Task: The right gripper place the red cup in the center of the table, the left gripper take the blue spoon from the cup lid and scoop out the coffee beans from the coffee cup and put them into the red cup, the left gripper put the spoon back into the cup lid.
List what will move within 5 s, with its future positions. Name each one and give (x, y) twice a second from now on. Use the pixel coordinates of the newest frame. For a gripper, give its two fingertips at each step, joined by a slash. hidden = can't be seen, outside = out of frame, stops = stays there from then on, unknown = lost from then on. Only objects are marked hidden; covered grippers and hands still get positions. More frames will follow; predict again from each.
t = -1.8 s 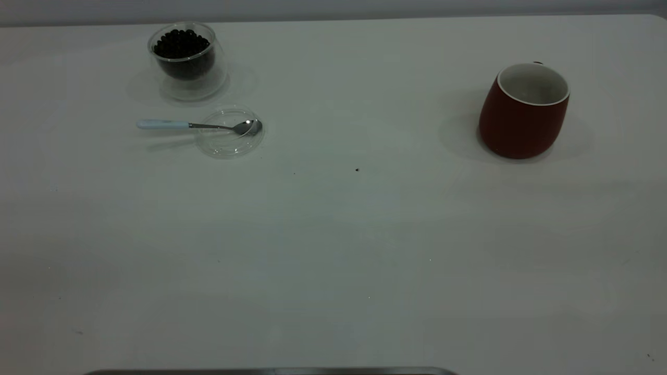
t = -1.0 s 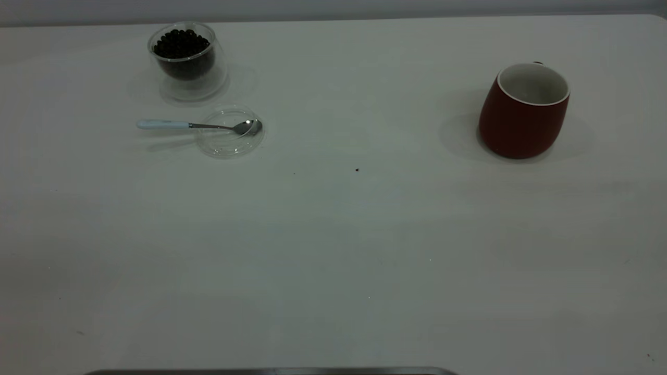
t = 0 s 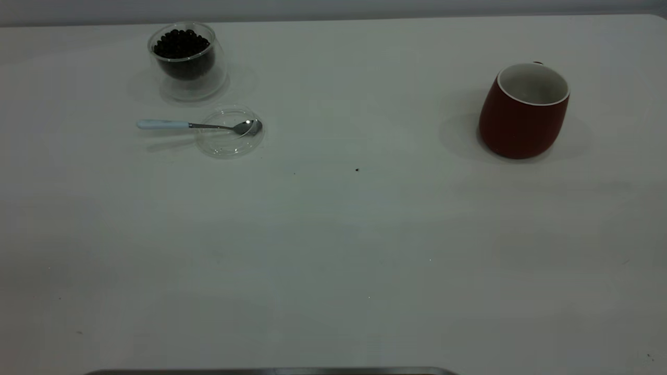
red cup: (523, 109) (523, 109) (523, 109) (523, 109) (523, 109) (522, 109) (492, 109) (456, 109) (402, 108) (376, 107) (376, 107)
robot's right gripper: outside outside outside outside (650, 110)/(662, 67) (602, 127)/(612, 93) (570, 122)/(578, 89) (488, 124)/(497, 92) (400, 107)/(422, 81) (413, 44)/(438, 26) outside

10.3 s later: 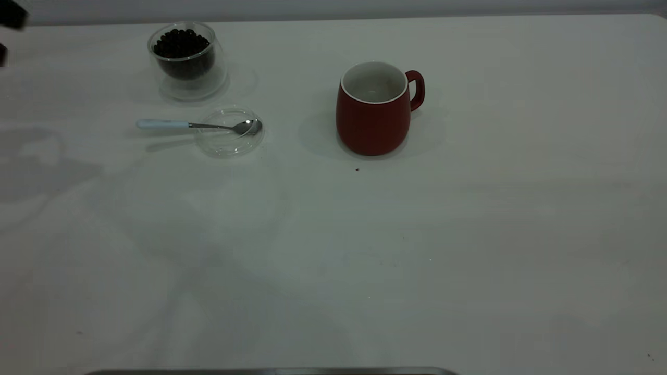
blue-handled spoon: (200, 126) (200, 126) (200, 126) (200, 126) (200, 126) (202, 123) (202, 122) (204, 122) (190, 109) (172, 22) (120, 11)
robot's left gripper: outside/(19, 17) (72, 116)/(86, 82) (97, 139)/(109, 108) (131, 129)/(143, 100) (161, 137)/(172, 109) (165, 132)/(171, 118) (167, 128)/(169, 122) (168, 127)/(170, 121) (148, 113)/(151, 108) (130, 17)/(132, 11) outside

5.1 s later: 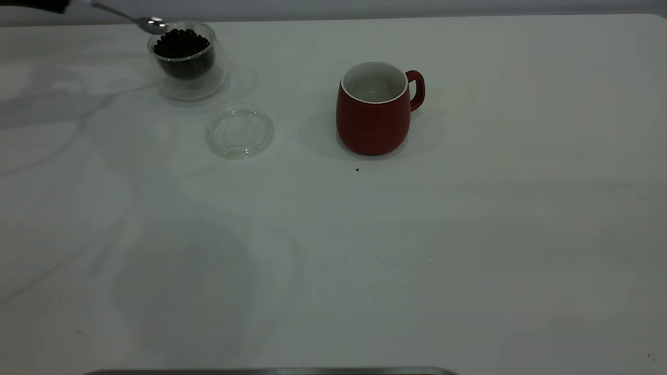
blue-handled spoon: (110, 10) (111, 10) (128, 10) (133, 15) (137, 20) (147, 26) (145, 33) (139, 39) (133, 43) (128, 43) (123, 34)
robot's left gripper: outside outside outside outside (98, 12)/(101, 10) (112, 21)/(115, 19) (106, 38)/(109, 34) (105, 39)/(110, 34) (106, 39)/(110, 33) (100, 38)/(105, 33) (91, 30)/(95, 24)

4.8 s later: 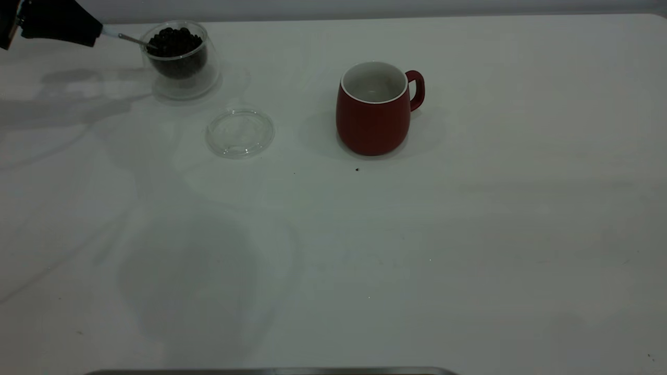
blue-handled spoon: (123, 36) (124, 32) (140, 32) (137, 33) (133, 33) (131, 30) (130, 31) (127, 38) (125, 32) (126, 24) (126, 16)
spoonful of coffee beans: (172, 45) (173, 43) (187, 38) (185, 38) (183, 37) (182, 33) (181, 34) (178, 41) (176, 36) (177, 29) (177, 21)
robot's left gripper: (92, 33)/(96, 27) (93, 29)/(97, 23) (109, 32)/(111, 25) (84, 32)/(86, 25) (102, 41)/(104, 34) (104, 31)/(105, 23) (99, 34)/(100, 26) (99, 41)/(100, 34) (93, 23)/(94, 15) (92, 28)/(93, 20) (93, 29)/(95, 21)

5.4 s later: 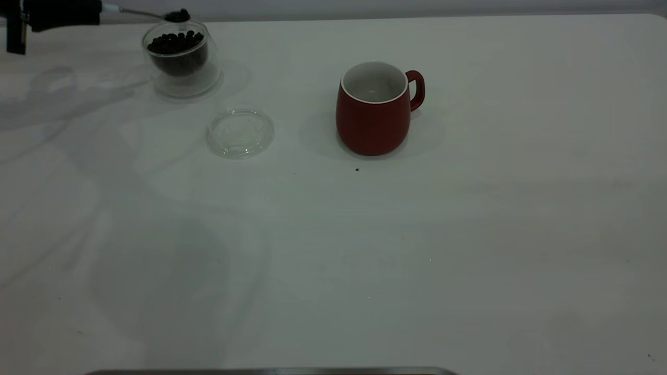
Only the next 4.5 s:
blue-handled spoon: (126, 10) (144, 6) (162, 2) (193, 1) (229, 2) (264, 6) (290, 11) (307, 25) (321, 33) (326, 42)
spoonful of coffee beans: (177, 16) (194, 11) (210, 7) (241, 7) (278, 11) (314, 17) (339, 23) (355, 40) (370, 49) (373, 61)
robot's left gripper: (96, 12)/(97, 4) outside outside outside (196, 0)/outside (230, 5)/outside (256, 9)/(260, 1) (280, 18)/(284, 10) (282, 28)/(286, 20) (293, 35)/(297, 28)

